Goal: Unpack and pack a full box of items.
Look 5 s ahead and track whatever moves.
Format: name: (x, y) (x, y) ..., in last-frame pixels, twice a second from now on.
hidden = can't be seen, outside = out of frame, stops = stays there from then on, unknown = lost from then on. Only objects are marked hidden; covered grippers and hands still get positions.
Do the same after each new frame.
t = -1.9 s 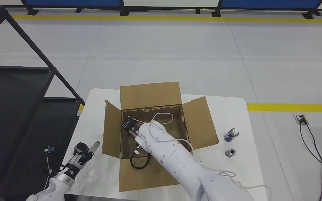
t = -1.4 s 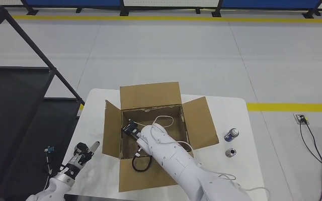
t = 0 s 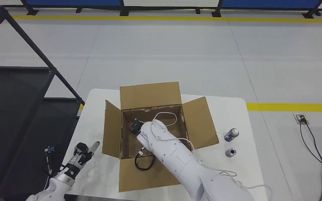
robot's left gripper: (89, 146) (89, 146) (89, 146) (89, 146) (89, 146) (89, 146) (89, 146) (89, 146) (86, 145) (94, 161) (98, 149)
robot's right gripper: (154, 141) (155, 140) (149, 135) (148, 132) (146, 136) (147, 136) (143, 133) (138, 128) (142, 127) (141, 122) (138, 120)

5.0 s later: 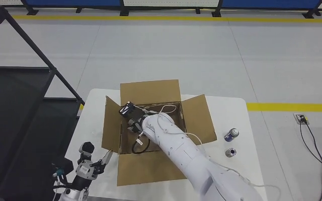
open cardboard box: (152, 131) (152, 130) (152, 130) (151, 136) (149, 140) (151, 145) (152, 149) (151, 148) stops
robot's left gripper: (98, 149) (108, 142) (110, 144) (106, 148) (102, 152) (102, 158) stops
robot's right gripper: (138, 120) (136, 117) (135, 118) (131, 121) (141, 134) (140, 135) (139, 139) stops

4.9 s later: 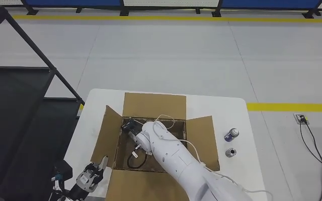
open cardboard box: (152, 147) (149, 143) (149, 143) (148, 143) (148, 143) (148, 142) (148, 142) (149, 140) (152, 140) (149, 138) (146, 136)
robot's left gripper: (103, 159) (100, 156) (95, 151) (94, 148) (96, 149) (97, 150) (98, 152) (99, 151) (104, 146) (98, 143) (97, 140)
robot's right gripper: (142, 142) (140, 138) (147, 140) (152, 143) (152, 142) (153, 141) (155, 140) (150, 137) (145, 131) (142, 127) (144, 130)

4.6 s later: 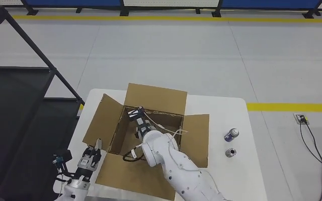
open cardboard box: (147, 138) (146, 136) (145, 134) stops
white spray bottle: hidden hidden hidden (217, 143) (229, 140) (241, 137) (246, 139) (245, 143) stops
robot's left gripper: (97, 142) (97, 140) (96, 139) (94, 139) (97, 140) (97, 142) (97, 142) (97, 142) (97, 142) (97, 141) (80, 157)
robot's right gripper: (143, 127) (144, 130) (171, 134) (220, 152) (250, 145) (243, 143) (251, 145) (247, 149) (249, 148) (245, 141) (224, 142)

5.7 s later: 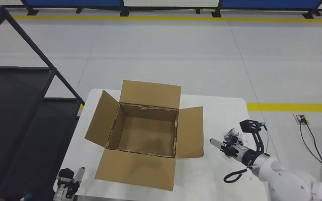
robot's left gripper: (73, 172) (92, 172) (105, 178) (98, 176) (90, 172) stops
robot's right gripper: (224, 142) (233, 133) (240, 133) (252, 136) (255, 141) (253, 146) (248, 144) (246, 145) (251, 123) (181, 124) (149, 122)

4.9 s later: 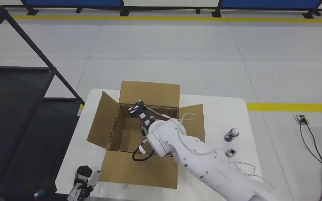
blue spray can: (231, 135) (231, 135) (231, 135) (231, 135) (231, 135) (231, 135) (231, 135) (215, 130) (195, 124) hidden hidden
robot's right gripper: (149, 124) (147, 128) (150, 131) (139, 124) (204, 126) (246, 127) (236, 133) (235, 128) (201, 126) (159, 129) (160, 123)

